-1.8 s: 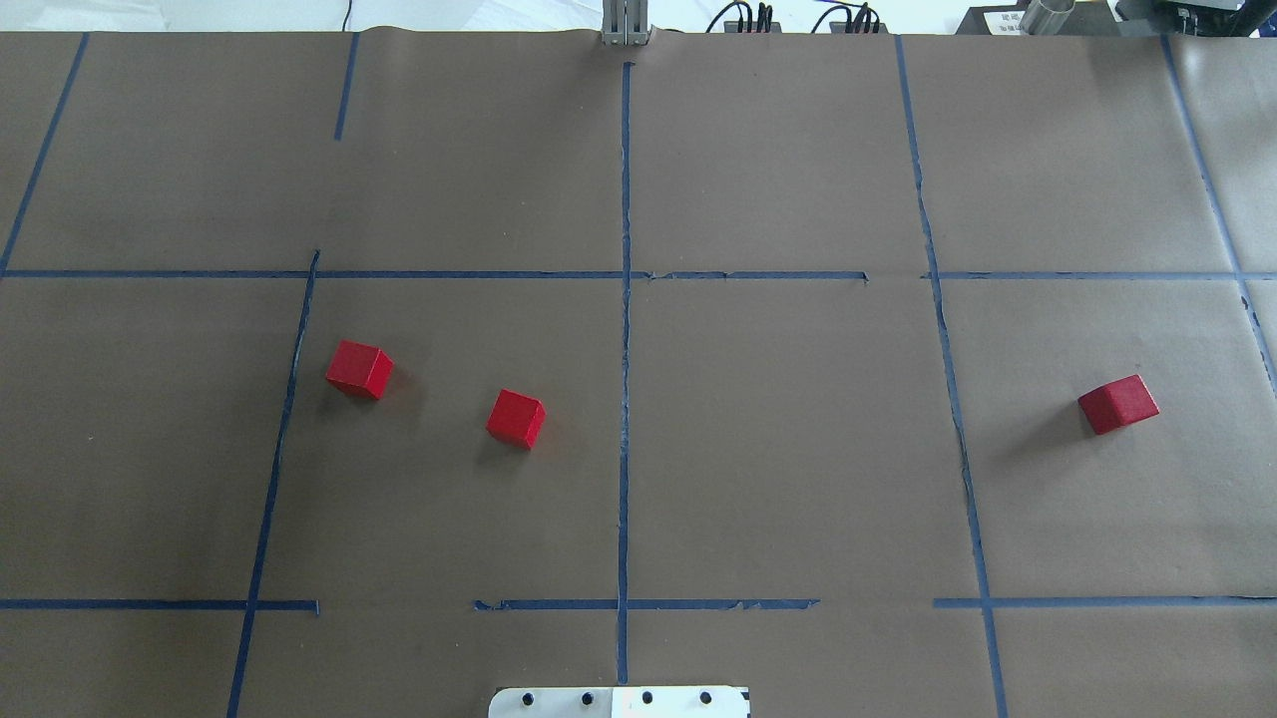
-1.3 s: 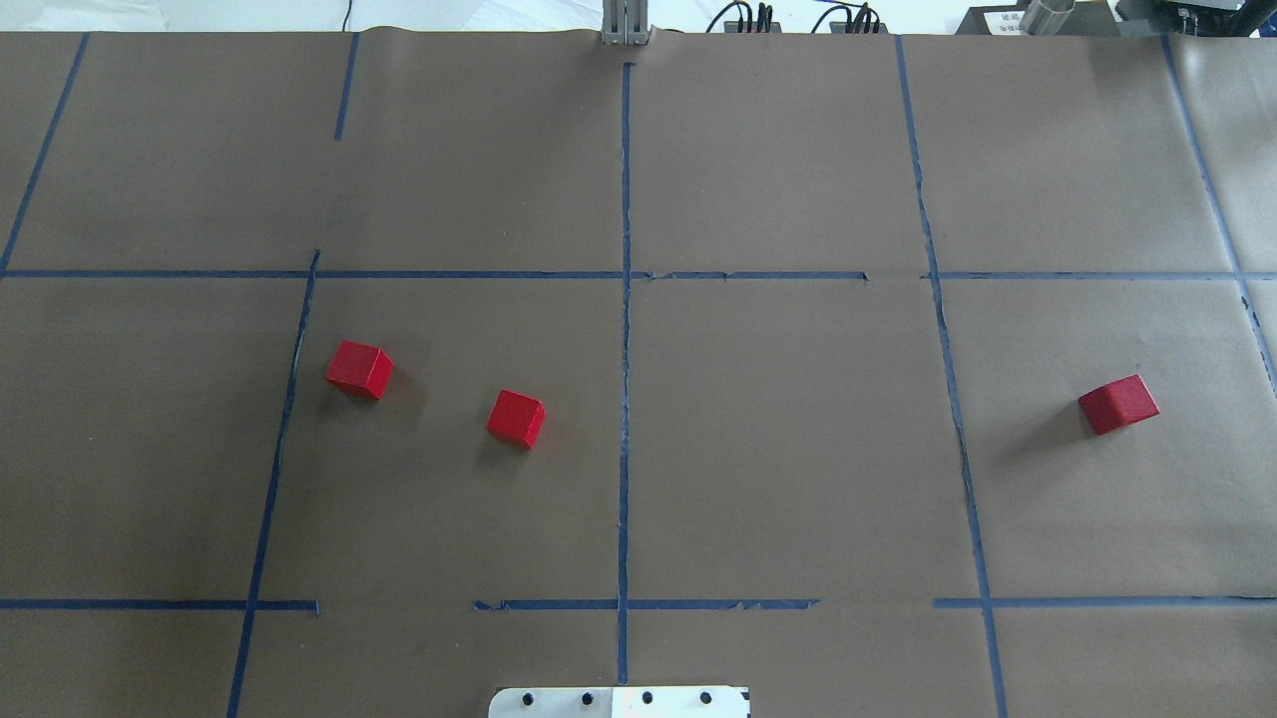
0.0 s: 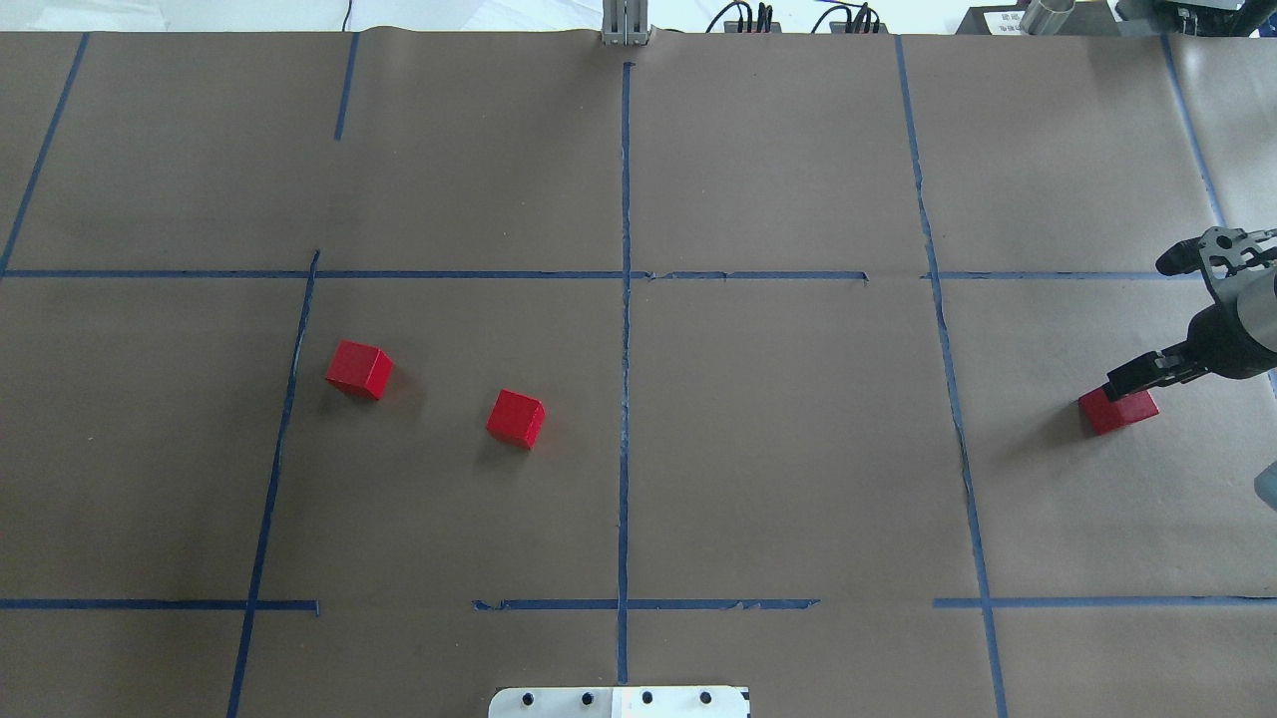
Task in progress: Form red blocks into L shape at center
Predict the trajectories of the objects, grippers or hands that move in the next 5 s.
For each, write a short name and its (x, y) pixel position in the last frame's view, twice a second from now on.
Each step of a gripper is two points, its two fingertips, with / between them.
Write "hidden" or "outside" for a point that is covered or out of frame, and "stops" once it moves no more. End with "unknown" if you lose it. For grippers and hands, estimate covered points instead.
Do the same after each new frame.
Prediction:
red block: (1117, 405) (1117, 405) (1111, 402) (1093, 389) (982, 349) (803, 338) (669, 359) (623, 386) (621, 401) stops
robot's right gripper: (1109, 394)/(1175, 377) (1091, 415)/(1155, 396) (1089, 422)/(1141, 405) (1069, 406)/(1106, 393) (965, 352)/(1005, 343) (768, 344)/(812, 341) (638, 365)/(682, 366) (602, 392)/(645, 395) (597, 412)/(640, 414) (602, 417)/(645, 418) (600, 418)/(653, 418)

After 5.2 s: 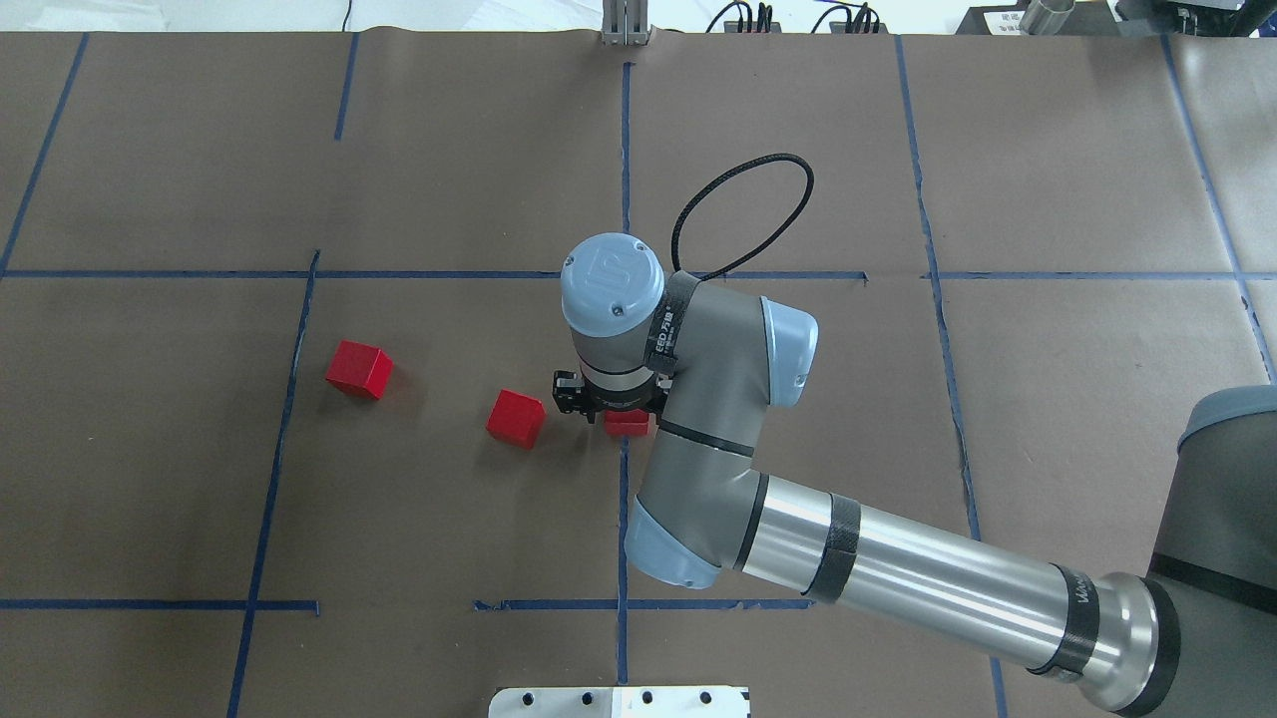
robot's left gripper: outside outside outside outside outside (101, 246)/(170, 266) (295, 302)/(364, 320) (418, 358)/(493, 372) (461, 385)/(535, 397) (472, 394)/(545, 407) (482, 404)/(553, 417)
robot's right gripper: (595, 416)/(654, 417) (595, 344)/(673, 349) (730, 265)/(806, 265) (938, 253)/(1010, 238) (1185, 317)/(1254, 288) outside outside stops

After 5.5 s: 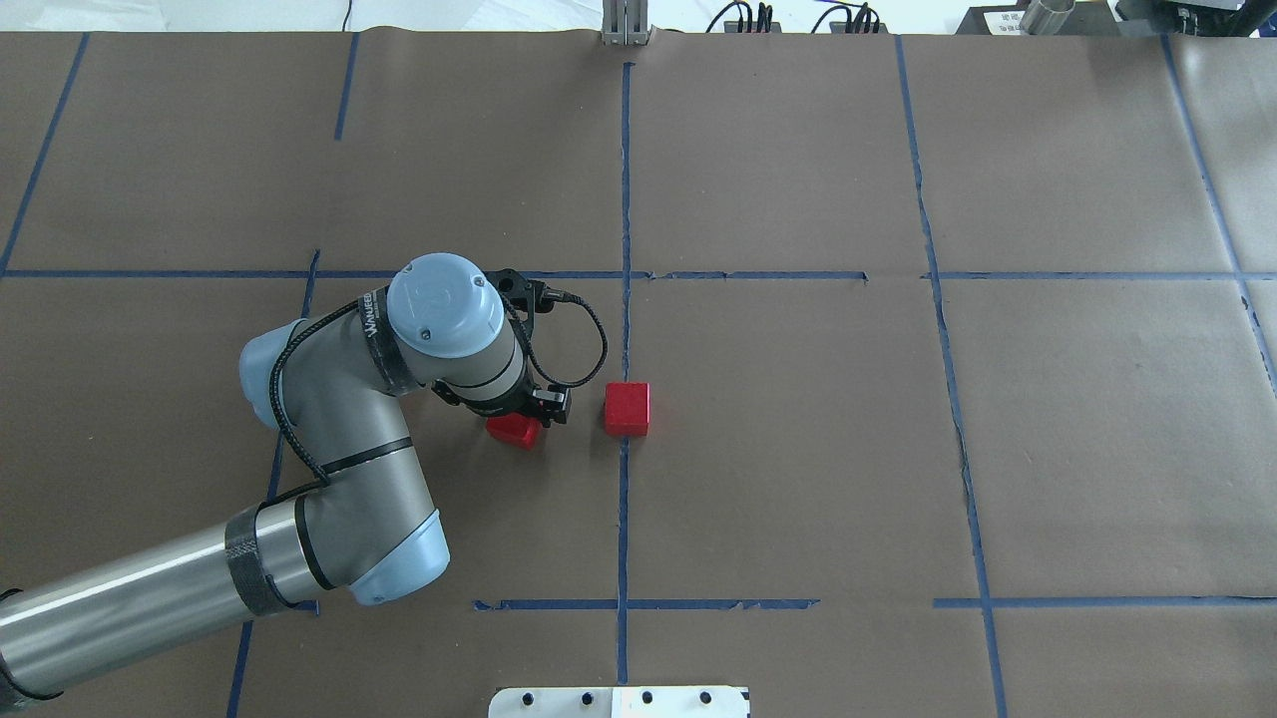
red block: (515, 419) (515, 409) (537, 350) (598, 323) (618, 339) (620, 354) (622, 359) (625, 365) (626, 371) stops
robot's left gripper: (489, 411)/(549, 422) (500, 404)/(542, 410) (520, 348)/(562, 351) (578, 322)/(620, 323) (602, 341)/(644, 342) (604, 352)/(645, 354) (603, 356)/(645, 357) (606, 364)/(648, 365) (608, 370)/(650, 372) stops

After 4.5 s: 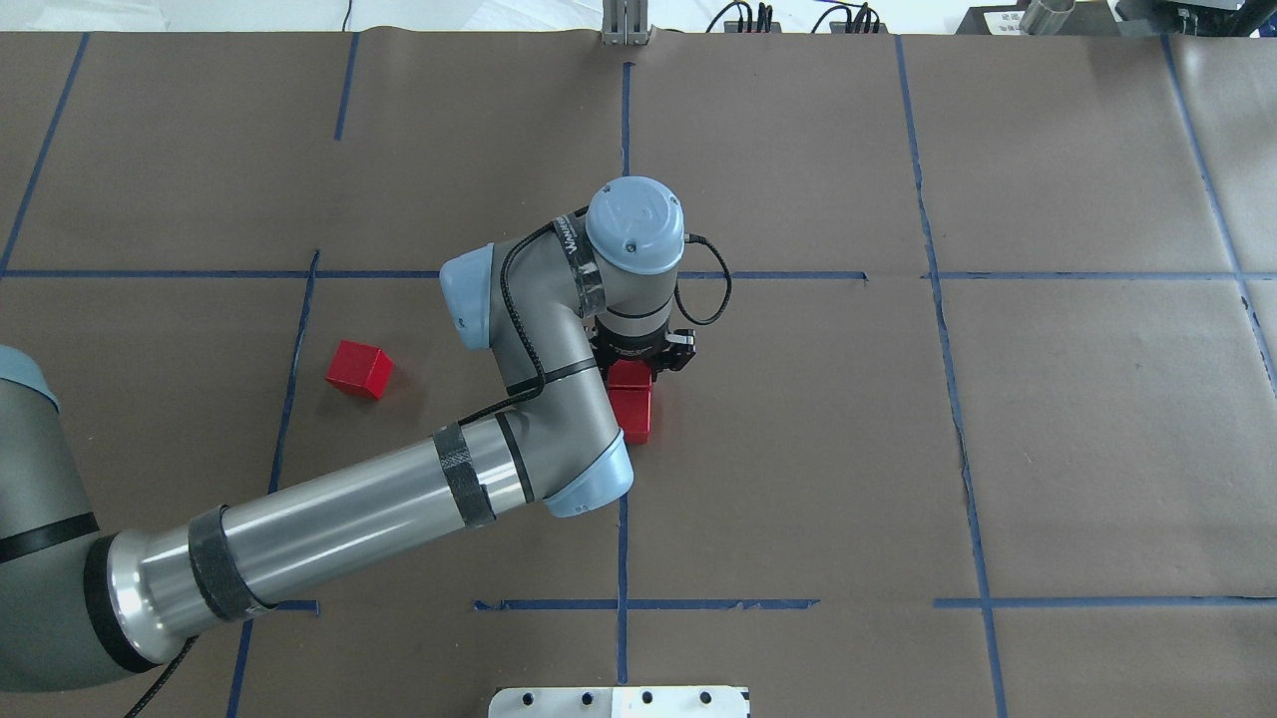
robot's left gripper: (610, 376)/(652, 378) (610, 378)/(652, 380) (610, 378)/(652, 380) (604, 378)/(656, 380) (596, 360)/(668, 362) (534, 300)/(613, 299) (366, 312)/(447, 316) (322, 340)/(399, 348) (335, 350)/(409, 361) (338, 349)/(409, 361) (328, 341)/(400, 353)

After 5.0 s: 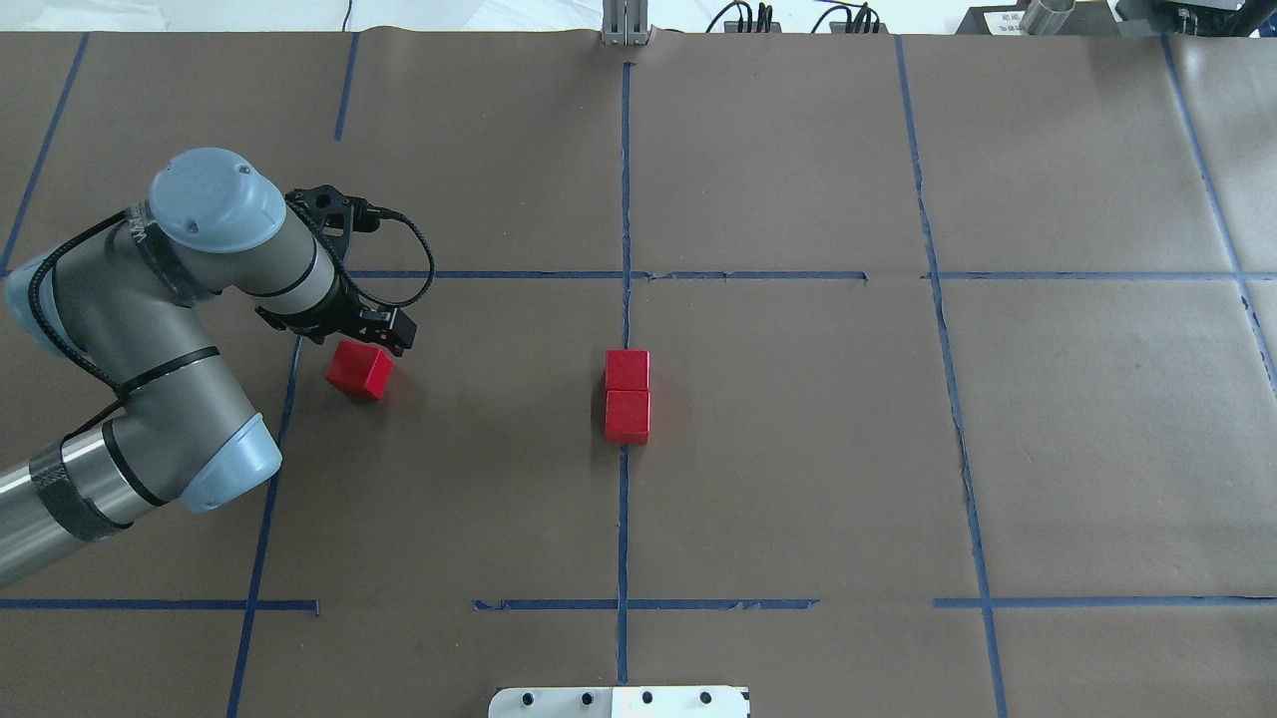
red block: (359, 369) (359, 369) (359, 369) (367, 361) (395, 345) (432, 328) (499, 360) (561, 363) (582, 371) stops
robot's left gripper: (328, 341)/(400, 353) (328, 348)/(399, 359) (338, 356)/(394, 365) (353, 354)/(395, 361) (368, 329)/(413, 322) (409, 341)/(440, 306) (476, 384)/(487, 340) (543, 389)/(545, 347) (566, 396)/(567, 355) stops

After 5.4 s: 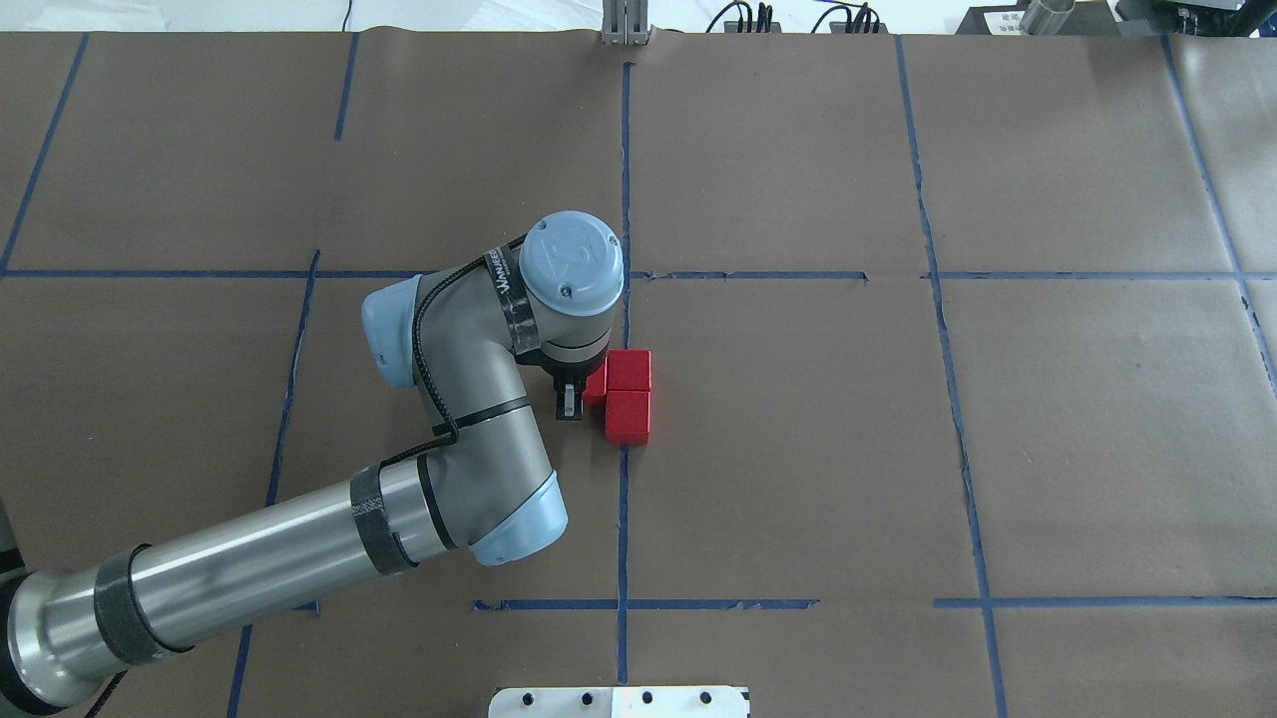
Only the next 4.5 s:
robot's left gripper: (570, 405)/(571, 363) (569, 405)/(570, 364) (569, 405)/(570, 363) (569, 404)/(570, 363) (567, 412)/(571, 353) (550, 417)/(562, 345) (445, 426)/(490, 354) (289, 392)/(375, 348) (110, 314)/(210, 313) outside

